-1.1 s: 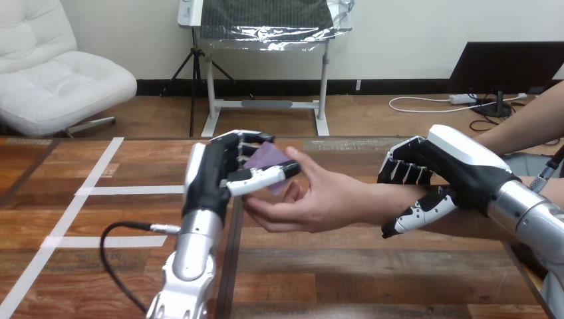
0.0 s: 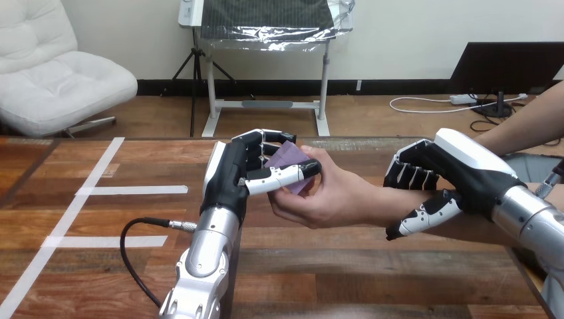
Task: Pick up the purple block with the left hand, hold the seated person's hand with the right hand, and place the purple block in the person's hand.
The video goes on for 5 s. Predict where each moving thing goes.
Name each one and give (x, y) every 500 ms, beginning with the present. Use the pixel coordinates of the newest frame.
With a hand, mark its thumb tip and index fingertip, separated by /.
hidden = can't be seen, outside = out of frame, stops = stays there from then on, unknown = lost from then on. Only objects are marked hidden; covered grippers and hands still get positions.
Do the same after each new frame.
purple block: (290, 167) (295, 171) (299, 174) (298, 173) (299, 175) (301, 182) (302, 185) (301, 183) (301, 180) (305, 179) (308, 178)
left robot hand: (319, 167)/(294, 138) (323, 170)/(300, 142) (328, 174)/(306, 145) (334, 176)/(314, 149) (331, 171)/(318, 152) (315, 156)/(315, 155) (306, 149)/(314, 157) (301, 153)/(308, 154) (291, 153)/(295, 148) (270, 144)/(276, 130) (239, 131)/(246, 105)
right robot hand: (388, 235)/(385, 184) (389, 237)/(386, 188) (389, 239)/(387, 191) (383, 238)/(378, 187) (377, 236)/(372, 182) (372, 230)/(369, 177) (368, 226)/(368, 168) (375, 202)/(372, 150) (397, 172)/(378, 132) (412, 166)/(376, 129) (426, 174)/(374, 123)
person's left hand: (302, 148)/(272, 188) (306, 151)/(275, 190) (310, 154)/(279, 193) (311, 155)/(279, 194) (311, 158)/(280, 194) (310, 162)/(280, 196) (310, 164)/(280, 196) (309, 163)/(279, 194) (310, 161)/(278, 189) (315, 160)/(279, 183) (317, 159)/(282, 182)

